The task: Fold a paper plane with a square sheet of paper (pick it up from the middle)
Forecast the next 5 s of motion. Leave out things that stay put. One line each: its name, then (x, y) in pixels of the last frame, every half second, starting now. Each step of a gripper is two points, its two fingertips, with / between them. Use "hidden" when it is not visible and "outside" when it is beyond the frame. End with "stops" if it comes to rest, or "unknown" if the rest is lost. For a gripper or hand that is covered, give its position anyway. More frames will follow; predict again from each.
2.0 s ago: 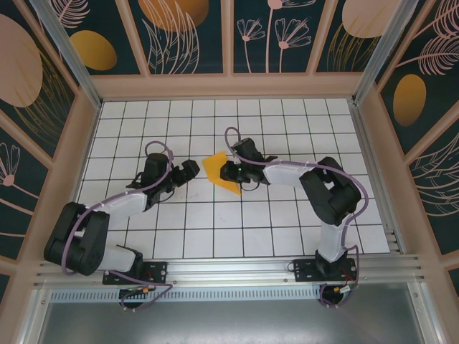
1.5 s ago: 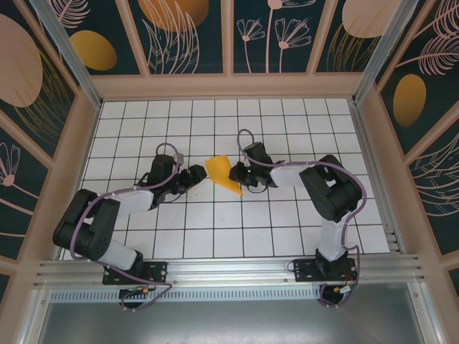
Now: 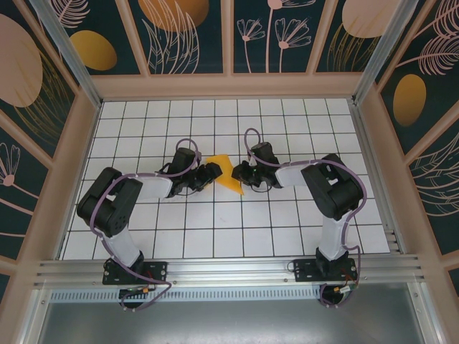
robot's left gripper: (211, 181)/(221, 173) (218, 177)/(220, 175) (219, 176)/(219, 176) (218, 176)/(219, 176) (218, 177)/(218, 177) (218, 176)/(218, 176) (212, 174)/(220, 168) (201, 168)/(214, 158) (200, 174)/(213, 164) (210, 171)/(218, 164) (204, 172)/(212, 167)
robot's right gripper: (233, 175)/(235, 177) (231, 175)/(235, 177) (236, 175)/(250, 174) (230, 185)/(242, 177) (225, 186)/(234, 177) (224, 181)/(228, 176) (225, 179)/(226, 178) (227, 181)/(230, 179) (225, 180)/(231, 175) (224, 177)/(232, 171) (225, 174)/(230, 171)

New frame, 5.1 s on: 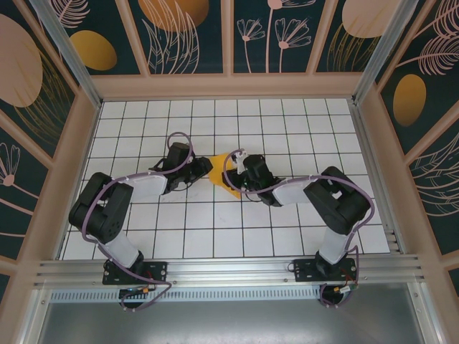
robot's left gripper: (204, 171)/(210, 166) (205, 172)/(210, 169) (210, 177)/(215, 173) (216, 178)/(217, 177) (215, 179)/(216, 178) (215, 179)/(218, 177) (216, 178)/(216, 178) (216, 178)/(216, 178) (215, 174)/(216, 174) (216, 169)/(218, 168) (216, 170)/(217, 169)
robot's right gripper: (223, 174)/(227, 172) (225, 180)/(227, 180) (228, 179)/(230, 180) (230, 179)/(231, 179) (225, 180)/(226, 180) (226, 184)/(227, 184) (225, 183)/(226, 183) (230, 189)/(230, 189) (227, 175)/(239, 170) (228, 191)/(238, 179) (223, 178)/(230, 168)

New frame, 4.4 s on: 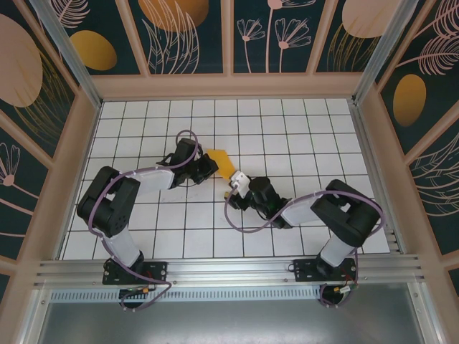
robot's left gripper: (216, 169)/(217, 168) (216, 170)/(217, 169) (215, 171)/(218, 168) (203, 160)/(214, 151) (198, 169)/(209, 160) (207, 167)/(214, 163) (217, 172)/(221, 169) (219, 171)/(223, 169) (221, 169)/(224, 167) (220, 171)/(223, 170) (220, 172)/(223, 171)
robot's right gripper: (227, 192)/(237, 181) (224, 180)/(232, 169) (225, 173)/(226, 172) (223, 176)/(223, 176) (229, 174)/(230, 173) stops

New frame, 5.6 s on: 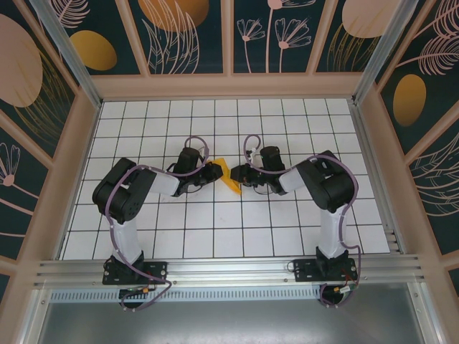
robot's right gripper: (228, 175)/(231, 177) (230, 181)/(233, 182) (233, 183)/(233, 183) (233, 183)/(233, 184) (233, 183)/(233, 184) (232, 183)/(233, 184) (234, 185)/(237, 186) (235, 188)/(236, 188) (233, 192)/(235, 192) (234, 194)/(236, 194) (234, 185)/(238, 185)

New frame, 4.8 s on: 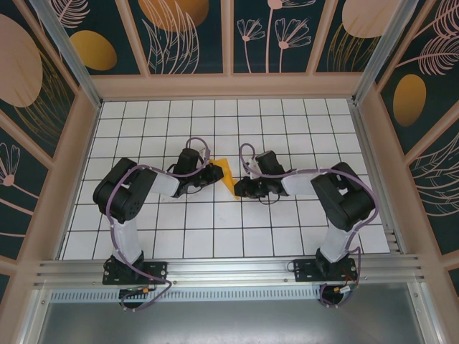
robot's left gripper: (222, 174)/(224, 173) (222, 174)/(224, 173) (222, 174)/(224, 173) (222, 174)/(224, 173) (221, 174)/(224, 173) (221, 174)/(224, 173) (221, 174)/(223, 174) (221, 175)/(223, 174) (221, 170)/(224, 169) (228, 179)/(229, 179) (230, 181)/(231, 180)
robot's right gripper: (234, 193)/(237, 193) (227, 183)/(230, 183) (228, 186)/(230, 187) (229, 187)/(231, 188) (230, 188)/(232, 189) (232, 193)/(234, 193) (232, 194)/(234, 194) stops

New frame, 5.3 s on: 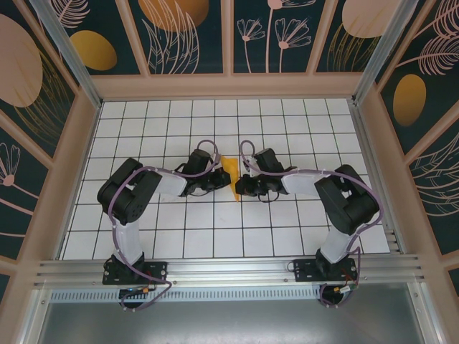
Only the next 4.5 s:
robot's left gripper: (230, 181)/(231, 180) (230, 181)/(231, 181) (230, 181)/(231, 181) (230, 181)/(231, 181) (230, 181)/(231, 181) (228, 176)/(230, 176) (227, 170)/(230, 170) (228, 169)/(230, 169) (222, 161)/(224, 161) (213, 151)/(216, 151)

